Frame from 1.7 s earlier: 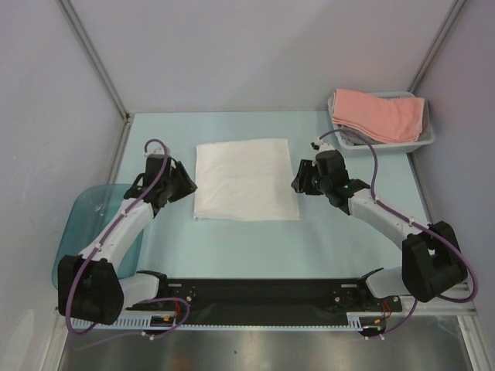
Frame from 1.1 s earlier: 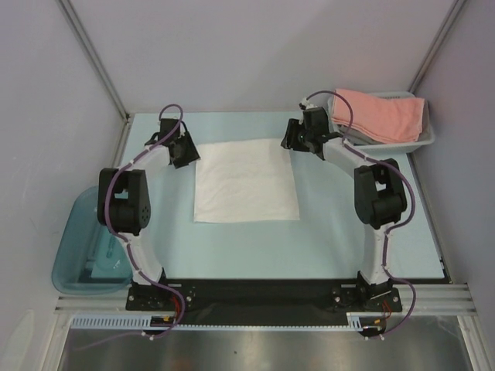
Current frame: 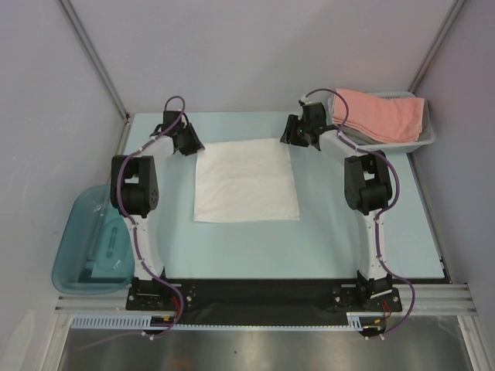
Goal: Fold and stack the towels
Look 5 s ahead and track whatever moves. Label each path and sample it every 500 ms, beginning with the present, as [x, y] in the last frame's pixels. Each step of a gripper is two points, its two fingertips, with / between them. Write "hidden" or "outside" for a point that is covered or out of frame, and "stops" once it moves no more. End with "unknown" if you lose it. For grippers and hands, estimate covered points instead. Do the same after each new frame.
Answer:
white towel: [245, 182] [245, 182] [243, 175] [241, 168] stops
robot's left gripper: [199, 150]/[203, 148] [198, 149]/[200, 147] [198, 140]/[198, 140] [197, 134]/[197, 134] [193, 137]/[198, 133] [192, 139]/[198, 134] [193, 136]/[198, 132] [194, 131]/[198, 128] stops
robot's right gripper: [282, 141]/[291, 142] [281, 144]/[288, 146] [288, 138]/[289, 138] [290, 127]/[292, 128] [280, 130]/[288, 134] [280, 130]/[287, 134] [277, 126]/[285, 130] [274, 117]/[280, 120] [280, 132]/[286, 135] [278, 119]/[285, 123] [279, 121]/[285, 125]

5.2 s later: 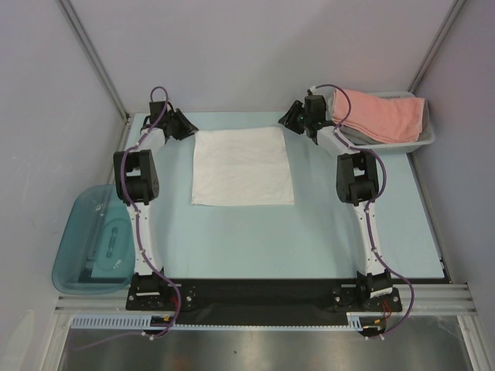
robot's left gripper: [194, 132]/[197, 130] [194, 132]/[197, 130] [195, 133]/[198, 130] [197, 133]/[198, 132] [197, 129]/[197, 129] [194, 129]/[194, 129] [192, 147]/[192, 147] [189, 166]/[192, 163] [183, 180]/[189, 175] [189, 179]/[196, 174] [190, 181]/[196, 176]
robot's right gripper: [279, 122]/[285, 126] [279, 123]/[285, 127] [277, 127]/[283, 131] [278, 127]/[279, 128] [281, 125]/[281, 125] [287, 129]/[287, 129] [287, 145]/[287, 145] [285, 158]/[287, 159] [289, 164]/[295, 167] [280, 166]/[291, 171] [281, 170]/[291, 174]

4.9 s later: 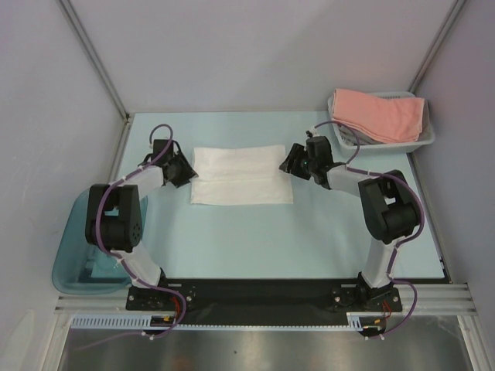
robot's left gripper: [190, 180]/[197, 175] [192, 179]/[195, 177] [193, 168]/[193, 168] [190, 155]/[196, 150] [193, 157]/[200, 152] [197, 172]/[199, 172] [191, 167]/[198, 162] [193, 168]/[200, 163] [190, 175]/[198, 170] [194, 159]/[201, 154] [198, 160]/[204, 156]
robot's right gripper: [280, 167]/[291, 171] [285, 172]/[286, 172] [286, 169]/[286, 169] [285, 159]/[291, 161] [281, 147]/[288, 149] [291, 167]/[291, 167] [292, 161]/[296, 162] [290, 158]/[296, 160] [291, 170]/[297, 172] [288, 160]/[295, 162] [287, 158]/[293, 159]

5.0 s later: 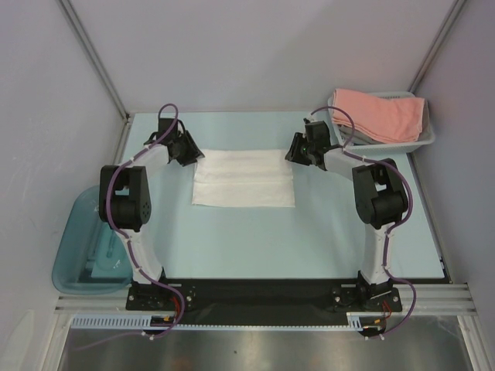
white towel: [244, 179] [244, 179] [244, 178] [248, 167] [248, 168] [248, 168] [248, 168] [248, 171] [254, 180] [257, 187] [255, 194]
robot's left gripper: [198, 160]/[204, 156] [199, 164]/[204, 161] [203, 155]/[203, 155] [204, 137]/[204, 137] [196, 135]/[202, 129] [189, 170]/[200, 161] [190, 196]/[203, 187] [203, 195]/[203, 195] [190, 161]/[190, 161] [199, 142]/[199, 142] [199, 172]/[199, 172]
robot's right gripper: [286, 158]/[293, 159] [287, 162]/[293, 163] [291, 160]/[291, 160] [293, 126]/[293, 126] [296, 129]/[303, 133] [295, 160]/[304, 164] [288, 185]/[300, 188] [288, 189]/[289, 189] [310, 154]/[311, 154] [308, 139]/[308, 139] [304, 163]/[304, 163]

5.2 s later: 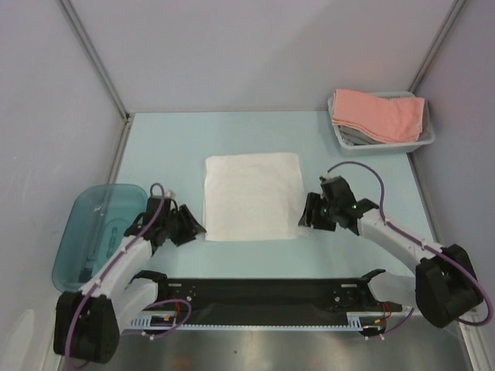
robot's left gripper: [195, 235]/[204, 230] [208, 173]/[213, 170] [226, 162]/[228, 161] [208, 161]/[210, 159] [203, 158]/[207, 155] [199, 144]/[207, 142] [201, 159]/[211, 158] [203, 159]/[210, 159] [209, 159]/[209, 159] [207, 147]/[207, 147] [206, 169]/[206, 169]
robot's right gripper: [299, 222]/[312, 225] [298, 171]/[304, 173] [265, 156]/[268, 158] [287, 152]/[290, 154] [292, 151]/[296, 153] [293, 148]/[301, 149] [294, 152]/[304, 152] [295, 155]/[300, 155] [297, 154]/[297, 154] [304, 146]/[304, 146] [308, 165]/[308, 165]

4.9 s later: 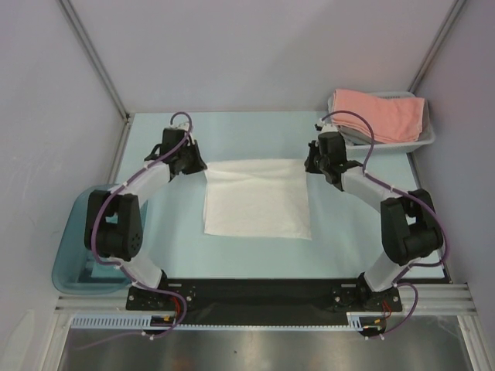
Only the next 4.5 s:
white towel: [257, 199] [258, 205] [258, 211] stops
robot's left gripper: [206, 167]/[206, 167] [207, 183]/[207, 183] [205, 197]/[205, 197] [204, 210]/[204, 210] [200, 210]/[206, 208] [215, 217]/[219, 216] [209, 232]/[209, 232] [208, 226]/[210, 225] [210, 217]/[212, 217] [209, 219]/[211, 218]
robot's right gripper: [307, 163]/[307, 163] [311, 182]/[311, 182] [312, 196]/[312, 196] [310, 210]/[310, 210] [309, 214]/[320, 216] [300, 221]/[307, 223] [306, 235]/[313, 237] [307, 209]/[323, 214] [294, 218]/[311, 221] [299, 218]/[299, 218]

